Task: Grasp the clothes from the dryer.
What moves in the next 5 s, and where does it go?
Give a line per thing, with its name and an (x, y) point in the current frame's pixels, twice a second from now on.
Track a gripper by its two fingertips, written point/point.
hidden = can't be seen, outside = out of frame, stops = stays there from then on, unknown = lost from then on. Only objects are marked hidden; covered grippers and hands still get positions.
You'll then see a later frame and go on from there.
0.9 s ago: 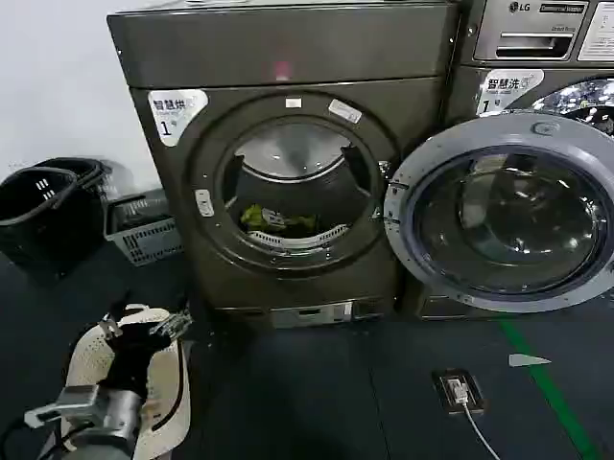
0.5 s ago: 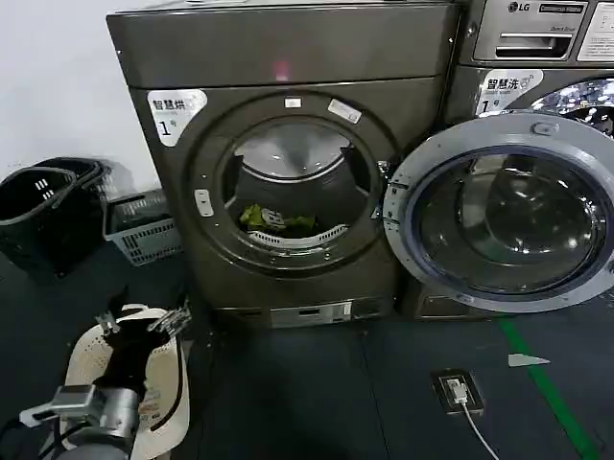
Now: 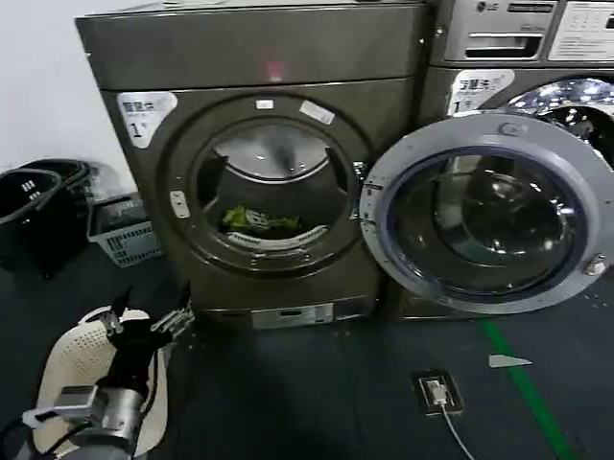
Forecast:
yellow-green garment: (260, 221) (251, 223) (238, 224) (231, 225) (228, 229) (225, 242) (221, 255) (218, 269) (219, 275) stops
robot's left gripper: (150, 281)/(195, 279) (151, 278)/(196, 277) (153, 277)/(198, 276) (158, 277)/(202, 277) (164, 280)/(208, 280) (163, 279)/(207, 280) (162, 278)/(206, 279) (164, 277)/(208, 279) (179, 258)/(219, 260) (213, 228)/(244, 236) (243, 224)/(262, 242)

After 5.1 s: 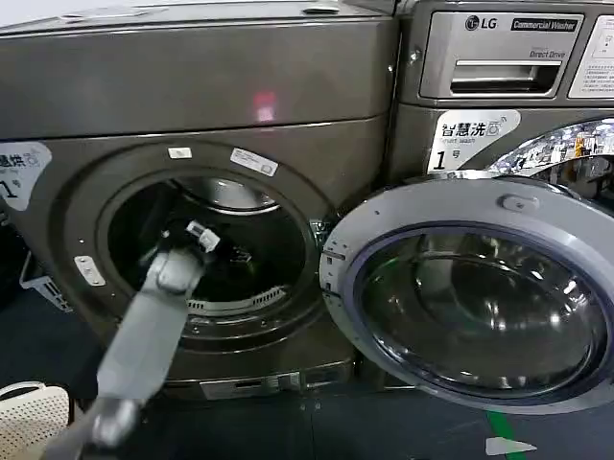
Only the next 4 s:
yellow-green garment: (220, 275) (220, 275) (222, 275) (225, 274) (228, 274) (239, 265) (260, 243) (237, 219) (228, 225)
robot's left gripper: (248, 226)/(263, 247) (242, 250)/(242, 275) (228, 265)/(227, 289) (233, 284)/(233, 285) (236, 289)/(236, 289) (256, 267)/(256, 267) (260, 218)/(260, 218) (222, 201)/(222, 201) (214, 210)/(214, 210)

